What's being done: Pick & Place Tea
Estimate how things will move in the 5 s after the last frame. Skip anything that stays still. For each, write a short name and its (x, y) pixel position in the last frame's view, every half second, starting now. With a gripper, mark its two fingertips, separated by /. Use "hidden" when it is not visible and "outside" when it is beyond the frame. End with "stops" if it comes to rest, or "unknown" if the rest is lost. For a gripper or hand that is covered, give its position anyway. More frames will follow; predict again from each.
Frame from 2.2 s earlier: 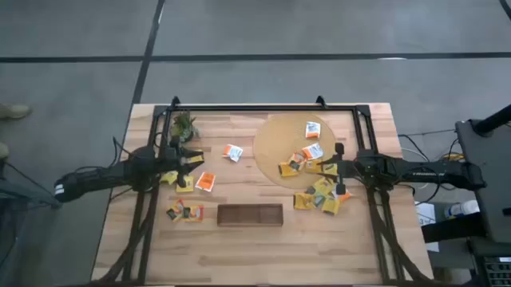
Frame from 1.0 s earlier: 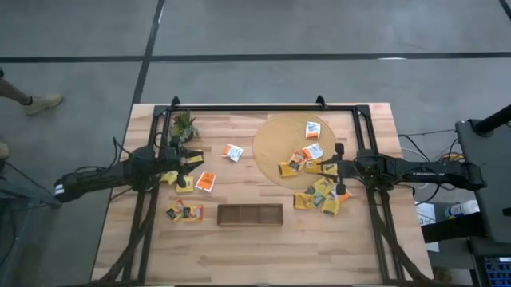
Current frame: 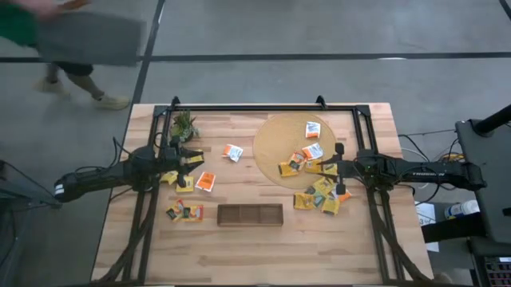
robot's right gripper: (316, 173)/(316, 165) (316, 173)/(316, 165) (316, 173)/(316, 165) (316, 173)/(316, 165) (316, 173)/(316, 165) (316, 173)/(316, 165) (316, 173)/(316, 165) (316, 173)/(316, 165) (316, 173)/(316, 165) (315, 169)/(315, 161) (374, 139)/(377, 129)

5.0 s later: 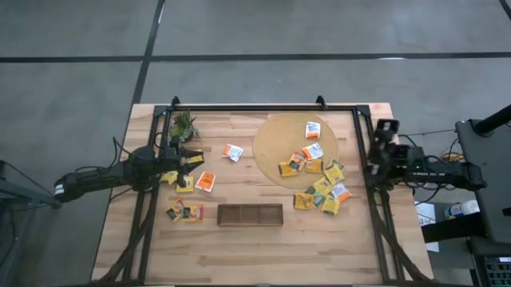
robot's right gripper: (374, 139)/(377, 129) (385, 138)/(385, 128) (354, 123)/(356, 113) (337, 121)/(340, 112) (318, 130)/(321, 122) (296, 143)/(297, 134) (283, 149)/(283, 140) (281, 148)/(282, 139) (282, 147)/(284, 138) (286, 141)/(289, 133) (300, 145)/(302, 137)

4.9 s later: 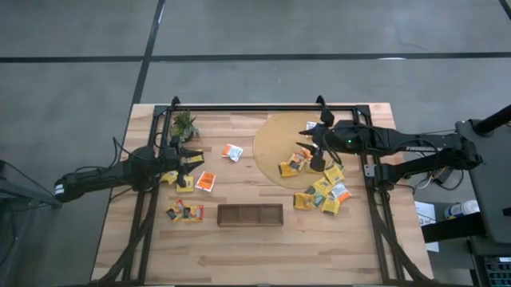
white and orange tea packet: (313, 130) (313, 130) (313, 130) (313, 130) (313, 130) (313, 130) (313, 130) (313, 130) (314, 129) (311, 132) (312, 142)
robot's right gripper: (297, 143)/(299, 134) (300, 150)/(301, 141) (294, 149)/(295, 141) (306, 130)/(310, 123) (317, 129)/(322, 123) (319, 135)/(322, 129) (313, 137)/(316, 131) (317, 137)/(319, 132) (318, 134)/(318, 134) (315, 141)/(315, 141) (315, 152)/(315, 152)

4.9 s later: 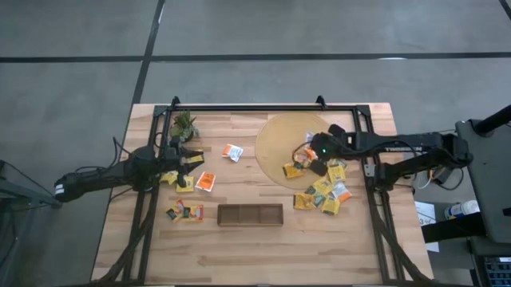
white and orange tea packet: (312, 139) (312, 155) (301, 171) (282, 185) (272, 198) (270, 202) (271, 201) (271, 200) (272, 209) hidden hidden
robot's right gripper: (315, 150)/(315, 150) (314, 167)/(314, 167) (304, 182)/(304, 182) (283, 196)/(283, 196) (271, 212)/(271, 212) (274, 215)/(274, 215) (273, 213)/(273, 213) (273, 212)/(273, 212) (272, 214)/(275, 211) (271, 215)/(276, 210) (264, 214)/(267, 208)

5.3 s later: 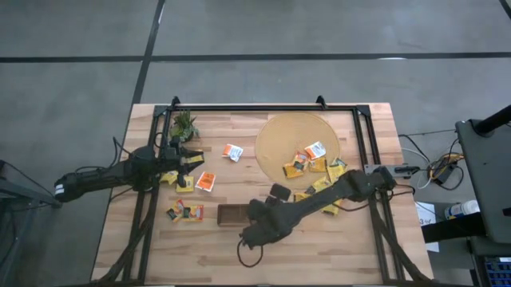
robot's right gripper: (265, 209)/(267, 203) (260, 194)/(263, 187) (266, 198)/(267, 192) (272, 186)/(274, 180) (273, 203)/(274, 197) (274, 201)/(274, 195) (272, 207)/(272, 201) (272, 206)/(271, 203) stops

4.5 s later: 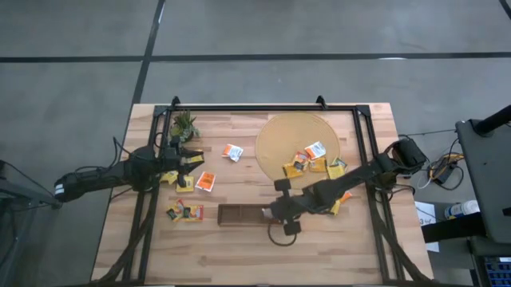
robot's right gripper: (271, 209)/(271, 209) (270, 205)/(270, 205) (272, 204)/(272, 204) (273, 207)/(271, 201) (281, 199)/(281, 190) (294, 180)/(295, 171) (312, 147)/(319, 144) (319, 145)/(327, 144) (323, 147)/(331, 146) (321, 147)/(329, 146) (318, 146)/(325, 145)

